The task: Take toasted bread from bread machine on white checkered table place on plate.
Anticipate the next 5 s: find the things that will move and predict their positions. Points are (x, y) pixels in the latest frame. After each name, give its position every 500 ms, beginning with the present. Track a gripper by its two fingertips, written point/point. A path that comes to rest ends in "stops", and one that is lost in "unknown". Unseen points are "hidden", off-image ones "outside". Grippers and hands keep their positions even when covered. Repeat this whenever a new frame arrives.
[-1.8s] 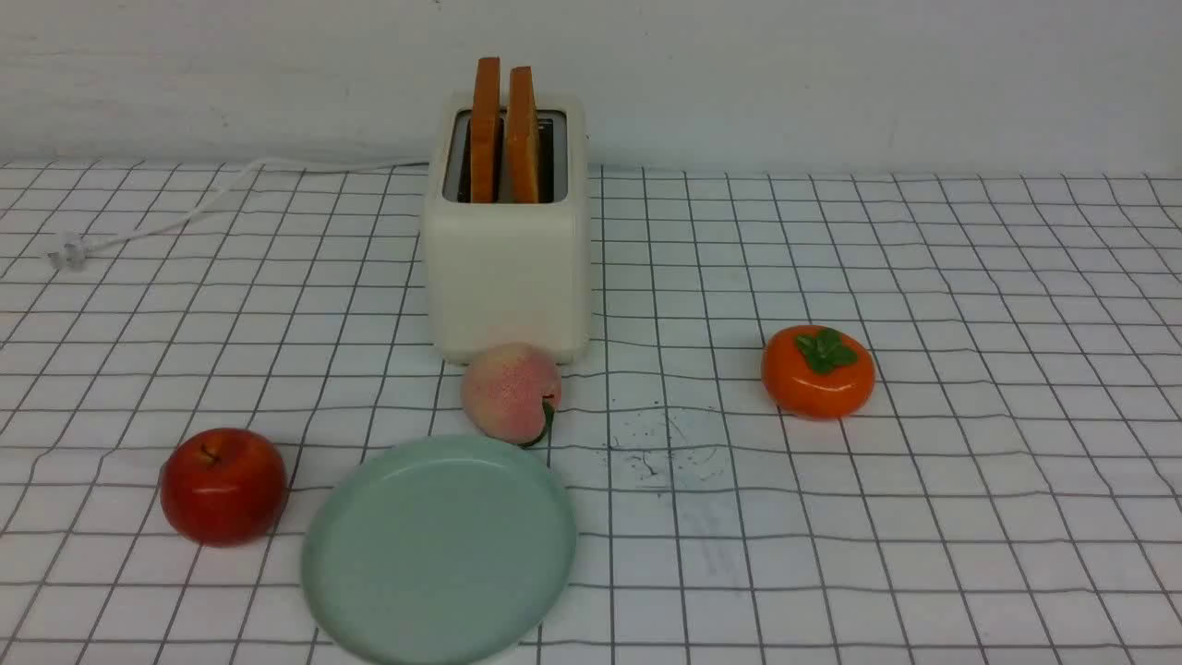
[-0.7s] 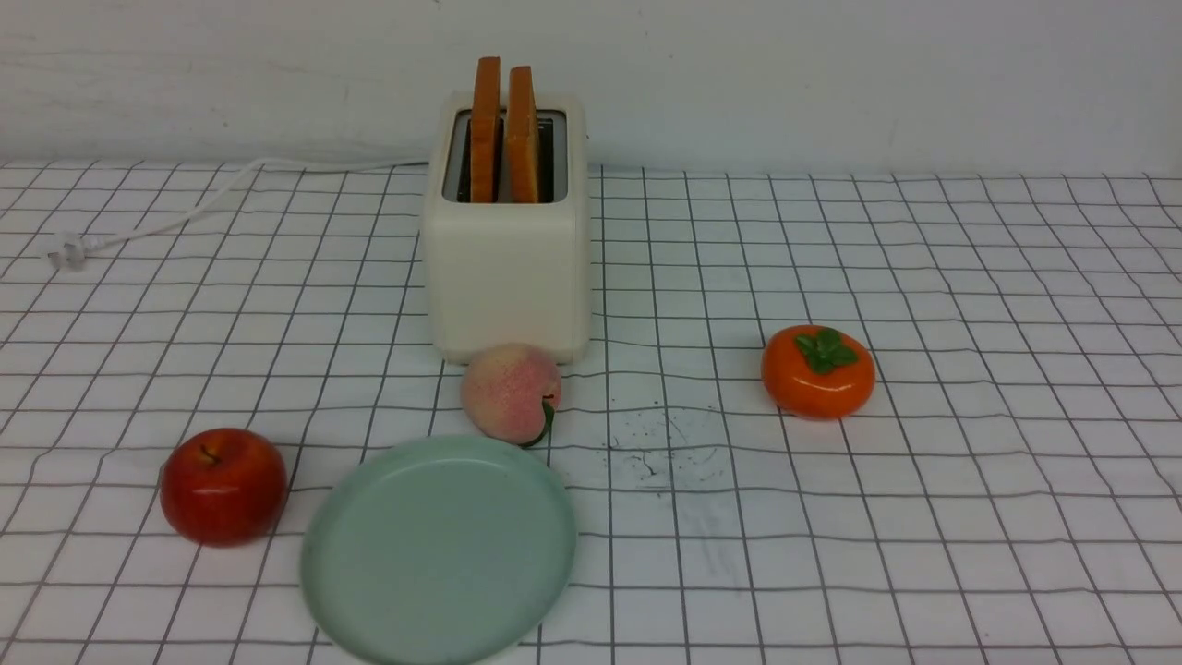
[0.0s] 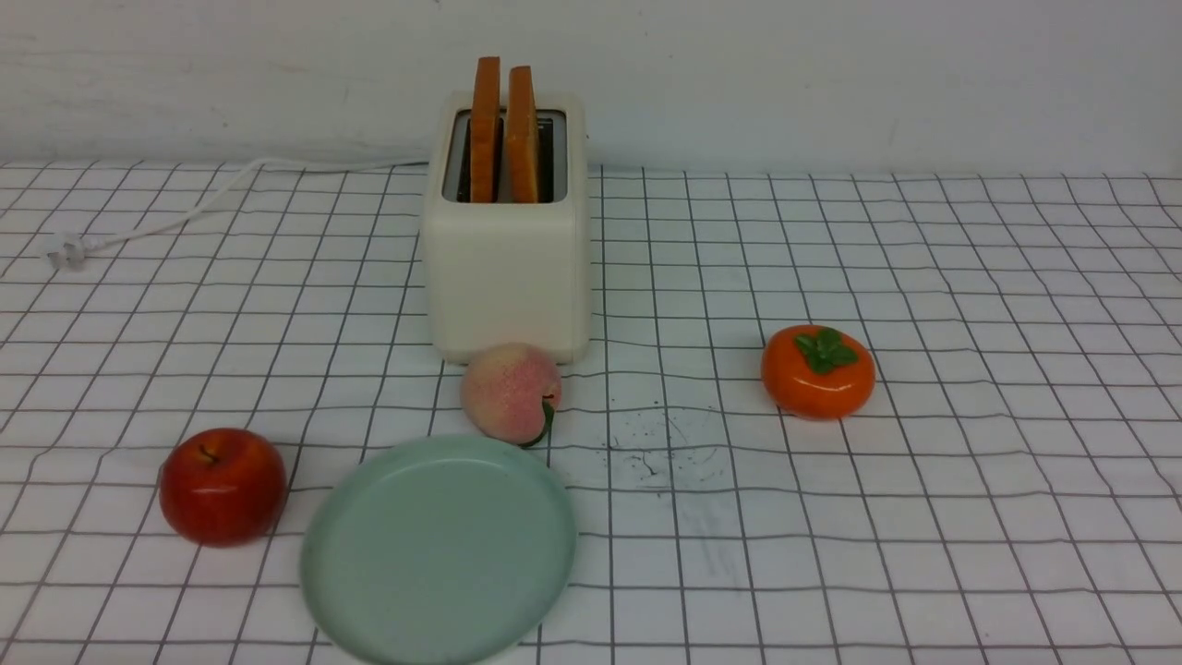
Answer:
toasted bread slice: (484, 140) (484, 140) (484, 140) (484, 140) (484, 140) (484, 140) (484, 140) (482, 139) (484, 143) (484, 144) (465, 85)
robot's left gripper: outside outside outside outside (177, 254)/(177, 254) (441, 172)/(454, 173) (462, 150)/(516, 156) (452, 148)/(499, 153) (468, 102)/(515, 105) (483, 110)/(495, 111) (461, 15)/(469, 15)

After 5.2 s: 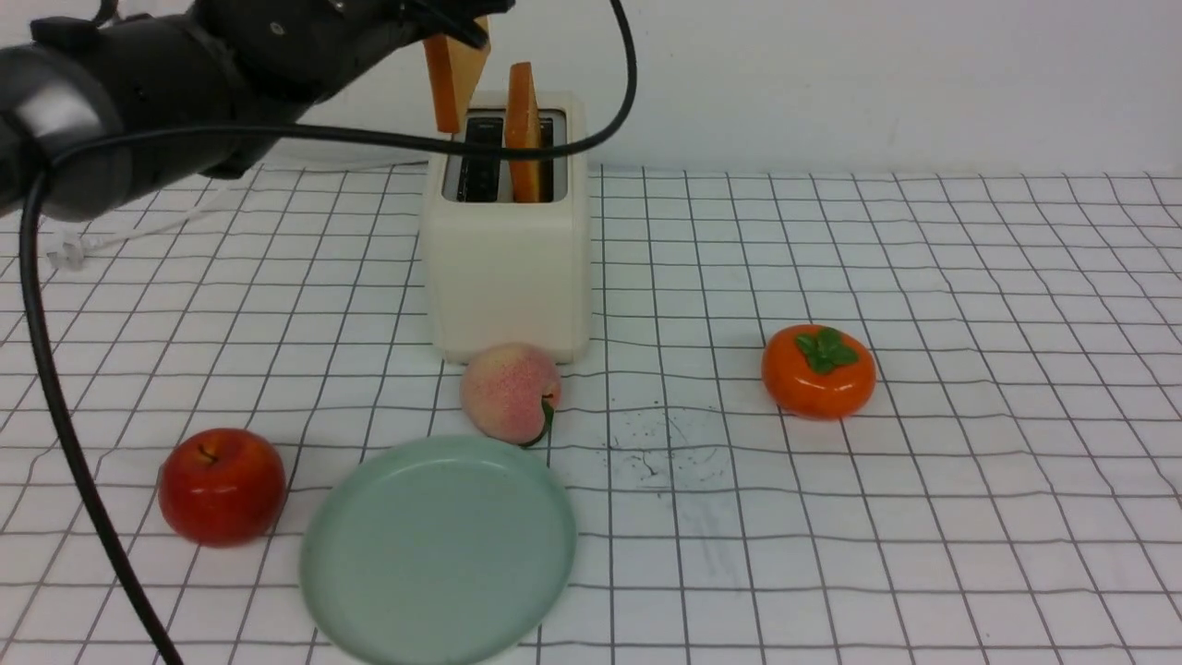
toasted bread slice: (456, 55) (519, 9) (434, 440) (442, 528) (454, 542) (449, 544) stops
toasted bread slice: (523, 144) (523, 144) (523, 144) (523, 144) (523, 144) (523, 144) (523, 144) (523, 144) (523, 144) (521, 141) (524, 107)
robot's left gripper: outside outside (395, 312)/(402, 310) (403, 425)/(410, 422) (401, 461)/(436, 446) (365, 409)/(424, 399) (283, 238)/(284, 238) (71, 385)/(71, 385) (25, 426)/(25, 426) stops
robot's right gripper: outside outside outside (1168, 320)/(1170, 319) (1173, 475)/(1176, 474) (1172, 544)/(1176, 542) (1107, 522)/(1110, 520) (675, 346)/(678, 344) (481, 154)/(539, 135) (485, 141)/(536, 127) (503, 145)/(520, 139)

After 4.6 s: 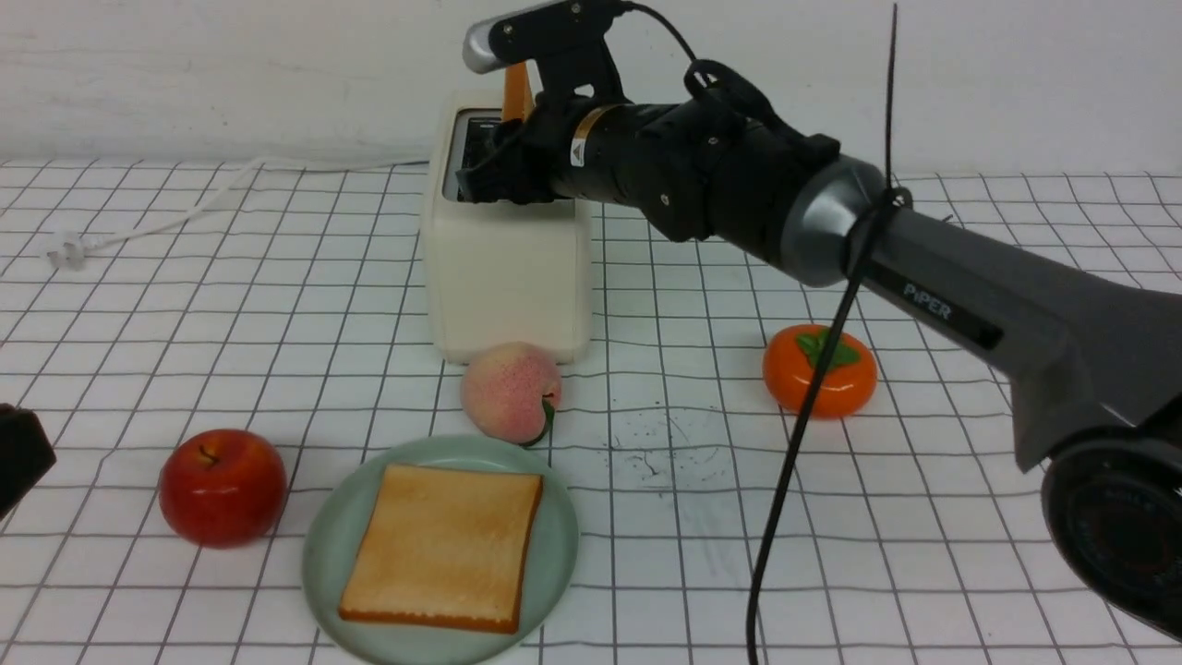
toasted bread slice: (521, 140) (525, 98) (530, 56) (478, 265) (415, 509) (430, 524) (458, 537) stops
robot's left gripper: (28, 429)/(28, 429) (28, 429)/(28, 429) (28, 429)/(28, 429) (41, 445)/(41, 445) (62, 471)/(62, 471) (63, 472)/(63, 472) (51, 461)/(51, 461) (45, 504)/(45, 504) (97, 584)/(97, 584) (111, 604)/(112, 604) (111, 605)/(115, 606)
robot's right gripper: (493, 150)/(531, 138) (502, 142)/(518, 135) outside (585, 280)/(601, 270) (436, 432)/(449, 433) (469, 460)/(506, 468) (635, 378)/(677, 367) outside outside outside outside

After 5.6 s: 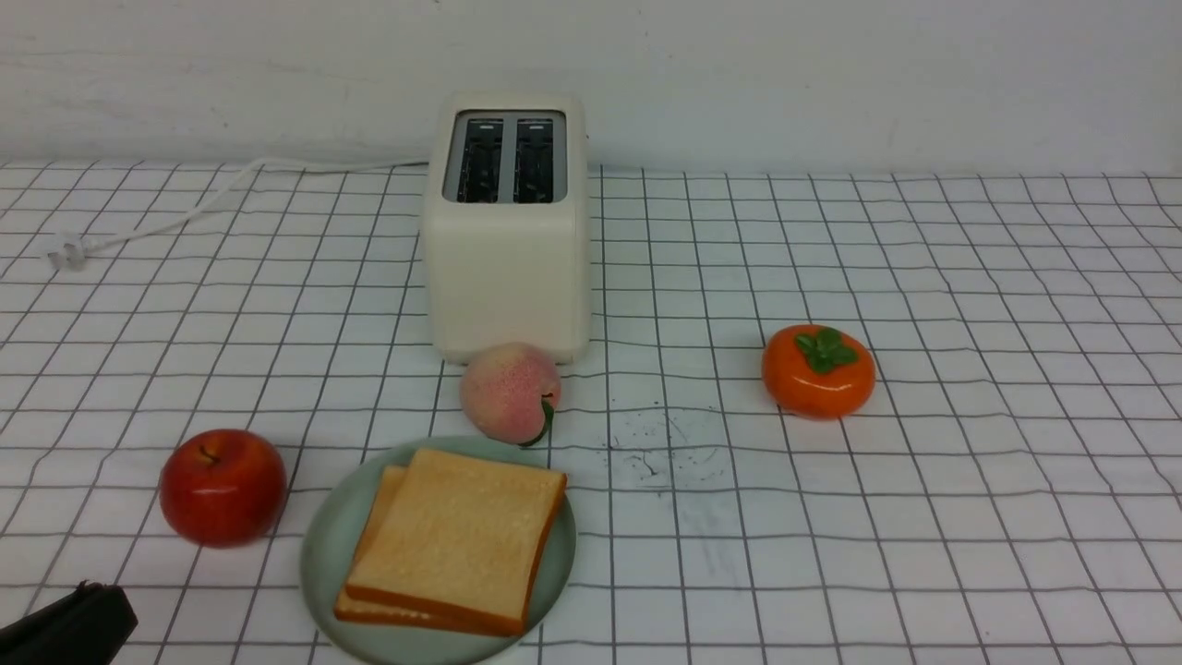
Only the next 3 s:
robot's left gripper: (109, 604)/(117, 606) (108, 604)/(118, 607) (103, 602)/(112, 605) outside outside stops

